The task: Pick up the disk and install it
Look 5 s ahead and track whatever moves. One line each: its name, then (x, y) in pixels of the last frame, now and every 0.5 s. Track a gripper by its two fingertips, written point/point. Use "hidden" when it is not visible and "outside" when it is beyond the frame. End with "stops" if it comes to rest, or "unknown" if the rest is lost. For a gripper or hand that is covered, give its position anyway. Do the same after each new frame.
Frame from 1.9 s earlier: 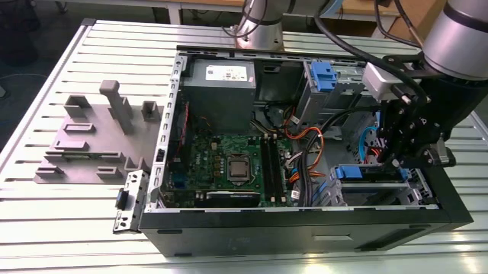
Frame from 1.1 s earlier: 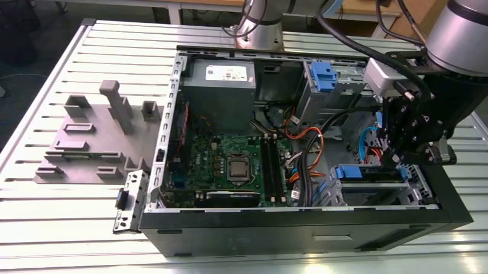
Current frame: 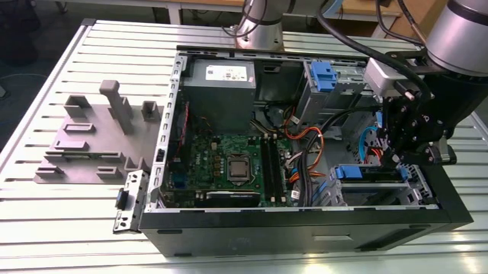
gripper: (388, 164)/(388, 165) (387, 164)/(387, 165) (384, 164)/(384, 165) (384, 164)/(384, 165) (390, 158)/(390, 158) (393, 152)/(394, 152) (393, 148)/(393, 148) (389, 141)/(390, 141) (387, 136)/(387, 136) stops

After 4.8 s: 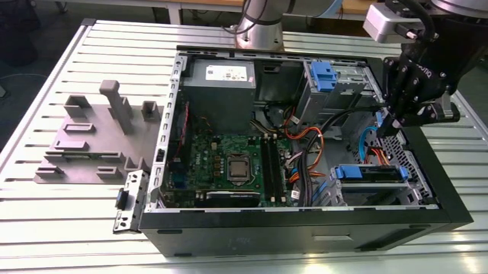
gripper: (388, 133)/(388, 133) (384, 132)/(385, 133) (385, 132)/(385, 132) (384, 131)/(384, 131) (383, 130)/(384, 130) (383, 130)/(383, 130) (381, 127)/(385, 133) (380, 127)/(384, 134) (379, 129)/(383, 136) (377, 132)/(381, 139) (377, 135)/(380, 141)

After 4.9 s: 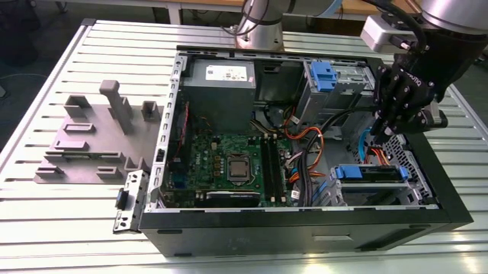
gripper: (376, 135)/(381, 141) (378, 137)/(379, 140) (377, 139)/(379, 142) (376, 141)/(378, 144) (376, 144)/(378, 147) (375, 149)/(377, 152) (374, 152)/(376, 155) (374, 153)/(376, 156) (374, 154)/(375, 157) (374, 159)/(376, 162) (374, 159)/(375, 163)

